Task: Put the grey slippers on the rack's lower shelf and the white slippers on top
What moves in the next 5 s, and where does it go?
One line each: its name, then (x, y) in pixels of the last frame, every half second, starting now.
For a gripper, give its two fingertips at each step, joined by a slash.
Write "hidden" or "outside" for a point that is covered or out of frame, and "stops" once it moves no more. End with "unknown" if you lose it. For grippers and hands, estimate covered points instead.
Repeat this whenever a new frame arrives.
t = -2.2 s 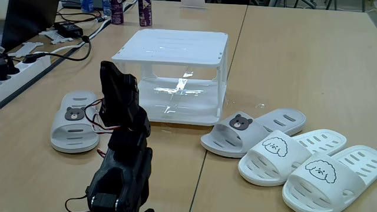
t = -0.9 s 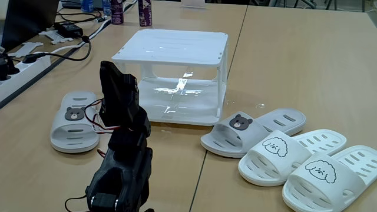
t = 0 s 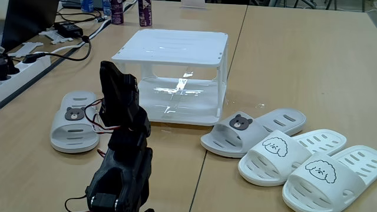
gripper: (106, 63)/(106, 63) (106, 63)/(106, 63) (106, 63)/(106, 63) (106, 63)/(106, 63) (106, 63)/(106, 63) (123, 31)/(123, 31) (133, 74)/(133, 74) (79, 128)/(79, 128) (83, 110)/(82, 118) (81, 112)/(80, 124) (71, 102)/(70, 115)

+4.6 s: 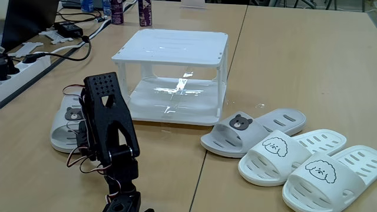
grey bear slipper: (75, 122) (74, 122) (83, 120) (91, 117) (112, 112) (133, 106) (143, 100) (150, 94) (148, 96) (146, 97) (144, 99)
gripper: (81, 113)/(79, 125) (72, 107)/(70, 119) (69, 98)/(69, 98) (96, 93)/(96, 94) (133, 94)/(133, 95) (135, 84)/(135, 84) (147, 75)/(147, 75) (153, 73)/(153, 74) (153, 84)/(150, 94) (141, 83)/(138, 99) (141, 81)/(137, 99)

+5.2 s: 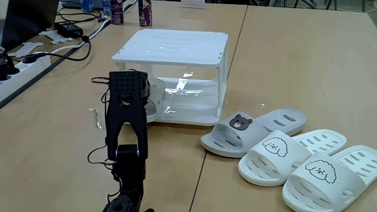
grey bear slipper: (143, 100) (145, 97) (144, 98) (141, 101) (139, 105) stops
grey bear slipper: (253, 132) (253, 132) (253, 132) (253, 132) (253, 132) (253, 132) (253, 132) (253, 132) (253, 132) (252, 127) (251, 114)
gripper: (139, 83)/(136, 102) (139, 80)/(136, 98) (143, 81)/(139, 100) (140, 81)/(136, 99) (132, 82)/(129, 100) (132, 87)/(129, 106) (130, 87)/(127, 106) (210, 102)/(210, 102) (229, 109)/(225, 122) (251, 108)/(248, 119) (255, 87)/(255, 87)

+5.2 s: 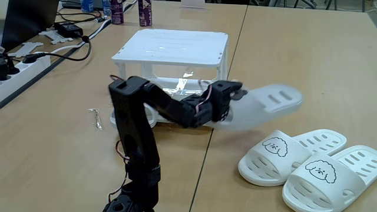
grey bear slipper: (250, 108) (221, 121) (199, 118) (177, 115) (162, 111) (174, 105) (184, 100) (187, 98) stops
gripper: (243, 85)/(243, 85) (212, 98)/(212, 98) (194, 96)/(194, 96) (184, 101)/(184, 101) (150, 99)/(150, 99) (171, 89)/(171, 90) (184, 82)/(184, 83) (187, 79)/(187, 80) (188, 81)/(184, 95) (187, 81)/(182, 97) (211, 75)/(209, 82)

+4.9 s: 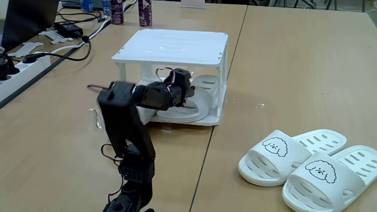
white dog slipper: (290, 157) (290, 157) (290, 157) (290, 157) (290, 156) (295, 150) (305, 138) (301, 78) (232, 17) (150, 24) (134, 29)
gripper: (191, 77)/(186, 93) (227, 121)/(227, 121) (238, 151)/(238, 151) (258, 145)/(254, 155) (273, 139)/(270, 150) (293, 131)/(290, 141) (305, 120)/(305, 120) (302, 53)/(302, 53) outside outside (130, 3)/(130, 4)

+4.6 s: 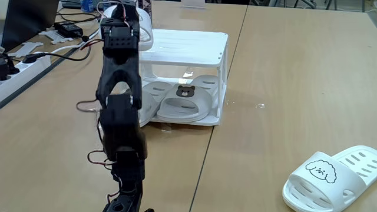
white dog slipper: (128, 27) (136, 30) (145, 32) (150, 35) (148, 37) (147, 40) stops
gripper: (128, 9)/(128, 9) (131, 6)/(131, 7) (158, 18)/(158, 18) (147, 19)/(145, 32) (148, 21)/(144, 40) (147, 19)/(143, 38) (145, 11)/(142, 27) (171, 57)/(171, 57) (195, 118)/(195, 118) (268, 182)/(268, 182) (300, 171)/(298, 181)

